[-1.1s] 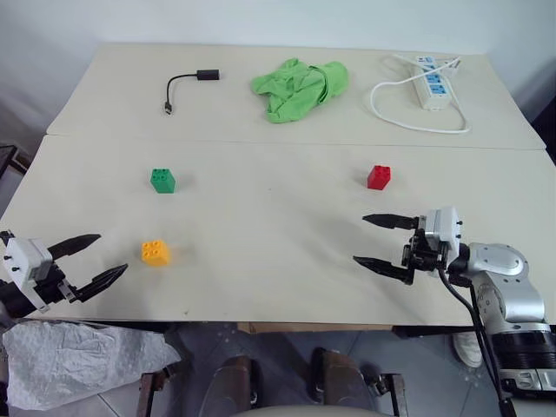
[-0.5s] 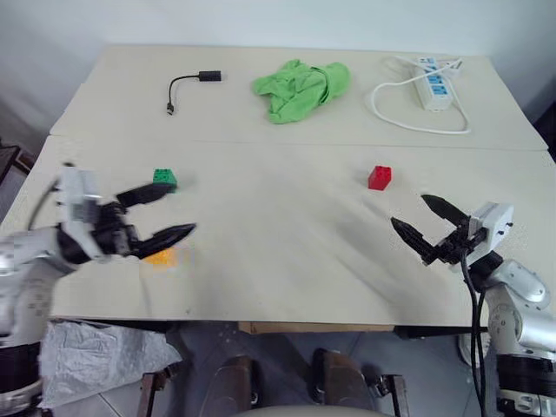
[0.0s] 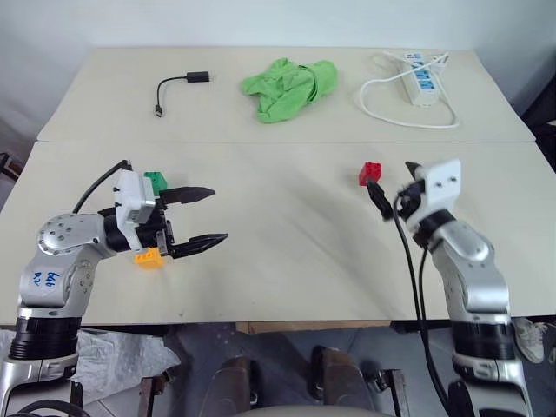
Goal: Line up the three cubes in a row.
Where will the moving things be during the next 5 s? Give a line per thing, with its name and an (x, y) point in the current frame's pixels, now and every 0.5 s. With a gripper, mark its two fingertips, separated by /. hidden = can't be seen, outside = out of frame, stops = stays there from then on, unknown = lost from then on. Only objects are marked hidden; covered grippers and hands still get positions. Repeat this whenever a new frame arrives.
red toy brick: (370, 174) (373, 173) (361, 182) (337, 208) (330, 226) (331, 227) (334, 227) stops
green toy brick: (155, 183) (155, 182) (153, 183) (152, 184) (155, 182) (155, 182) (161, 181) (160, 181) (159, 181) (164, 177) (204, 172)
left gripper: (215, 192)/(228, 235) (209, 194)/(224, 234) (200, 193)/(219, 230) (194, 194)/(215, 231) (179, 205)/(200, 240) (106, 221)/(137, 250) (34, 280)/(76, 288) (94, 225)/(127, 227) (142, 181)/(169, 179) (154, 176)/(182, 179) (202, 165)/(219, 181)
right gripper: (406, 162)/(367, 180) (392, 159)/(365, 173) (369, 170)/(354, 186) (340, 196)/(334, 216) (331, 210)/(331, 236) (339, 197)/(340, 243) (342, 209)/(342, 256) (339, 207)/(337, 254) (336, 205)/(332, 252) (338, 205)/(333, 252) (363, 215)/(356, 260)

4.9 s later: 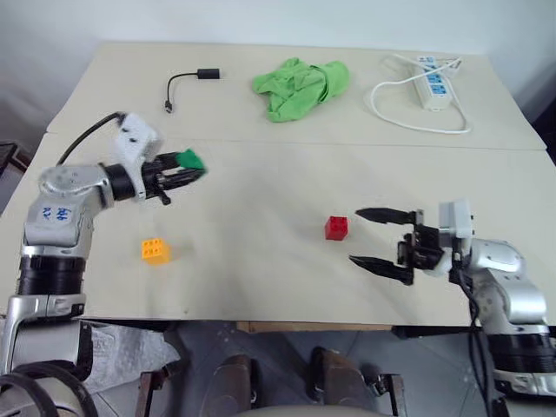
green toy brick: (190, 162) (261, 211) (282, 221) stops
yellow toy brick: (156, 251) hidden hidden (146, 255) (149, 254) (154, 253) (159, 252) (173, 246) (207, 226) (227, 219) (235, 218)
left gripper: (186, 155)/(206, 171) (264, 201)/(270, 221) (286, 210)/(287, 234) (256, 173)/(256, 216) (106, 224)/(135, 251) (86, 268)/(122, 278) (126, 263)/(161, 266) (162, 251)/(185, 252) (197, 222)/(207, 238) (219, 212)/(224, 230) (226, 208)/(228, 232)
right gripper: (354, 212)/(348, 257) (398, 229)/(387, 271) (404, 231)/(390, 272) (380, 222)/(369, 263) (331, 214)/(327, 261) (317, 216)/(317, 264) (322, 219)/(322, 267) (329, 224)/(330, 272) (348, 230)/(345, 275) (369, 244)/(361, 287) (373, 243)/(362, 286)

